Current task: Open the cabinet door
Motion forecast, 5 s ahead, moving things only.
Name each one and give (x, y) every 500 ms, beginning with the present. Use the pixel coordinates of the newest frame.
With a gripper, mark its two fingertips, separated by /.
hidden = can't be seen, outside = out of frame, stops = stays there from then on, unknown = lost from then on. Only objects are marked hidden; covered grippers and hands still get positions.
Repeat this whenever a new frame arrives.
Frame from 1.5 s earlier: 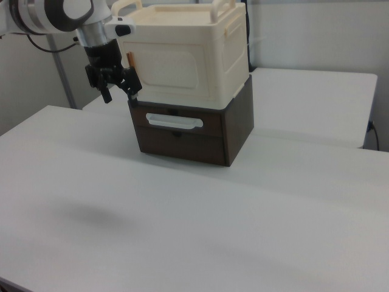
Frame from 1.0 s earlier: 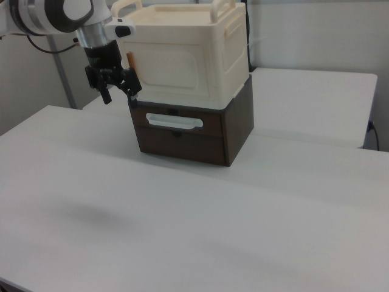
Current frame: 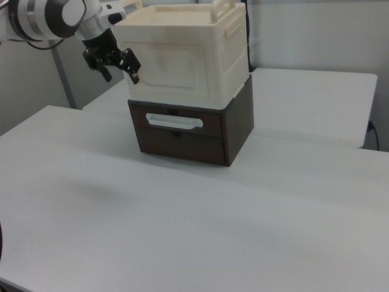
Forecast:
cream cabinet door with brown handle: (168, 71) (168, 71) (168, 71) (167, 71) (166, 72) (164, 75) (161, 77) (164, 81) (173, 86) (182, 91) (188, 94)
gripper: (136, 82)/(111, 80) (143, 64)/(119, 63) (137, 62)/(123, 62) (133, 62)/(129, 62) (129, 72)/(123, 72) (131, 87)/(107, 88) (119, 55)/(91, 58) (114, 51)/(86, 52) (127, 72)/(100, 72) (130, 89)/(101, 89) (127, 104)/(99, 102)

